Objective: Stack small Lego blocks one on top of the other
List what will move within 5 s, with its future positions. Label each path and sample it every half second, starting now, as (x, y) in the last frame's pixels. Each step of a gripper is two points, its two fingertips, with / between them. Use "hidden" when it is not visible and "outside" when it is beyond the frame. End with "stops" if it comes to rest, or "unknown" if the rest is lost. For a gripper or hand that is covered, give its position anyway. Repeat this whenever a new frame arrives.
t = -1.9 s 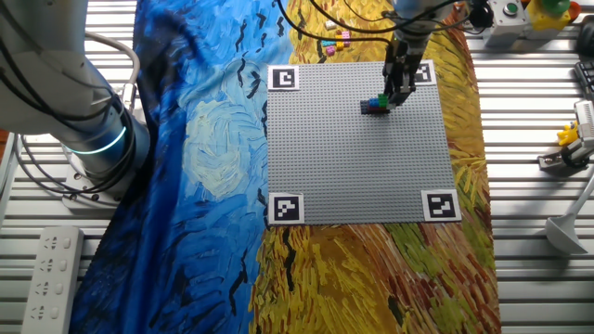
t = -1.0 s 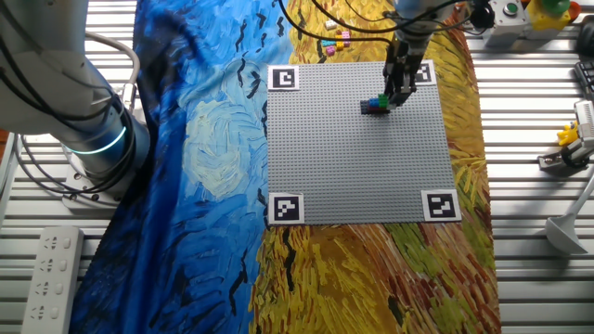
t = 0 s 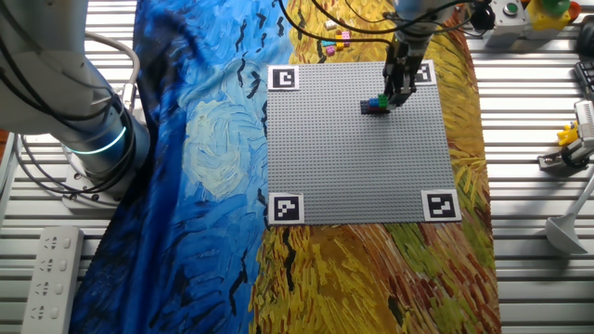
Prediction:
gripper: (389, 97)/(391, 106) (389, 97)/(391, 106) (388, 95)/(391, 108) (390, 91)/(393, 105) (393, 88)/(397, 102) (391, 95)/(394, 103) (388, 110)/(388, 110) (385, 114)/(385, 114) stops

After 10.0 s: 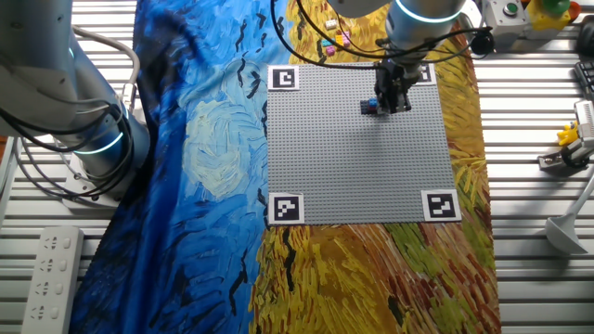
gripper: (382, 111)/(382, 111) (382, 111)/(382, 111) (381, 113)/(381, 113) (387, 105)/(387, 105) (388, 100)/(388, 100) (389, 99)/(389, 99) (389, 100)/(389, 100) (388, 100)/(388, 100) (386, 95)/(386, 95) (378, 98)/(378, 98) (378, 98)/(378, 98)

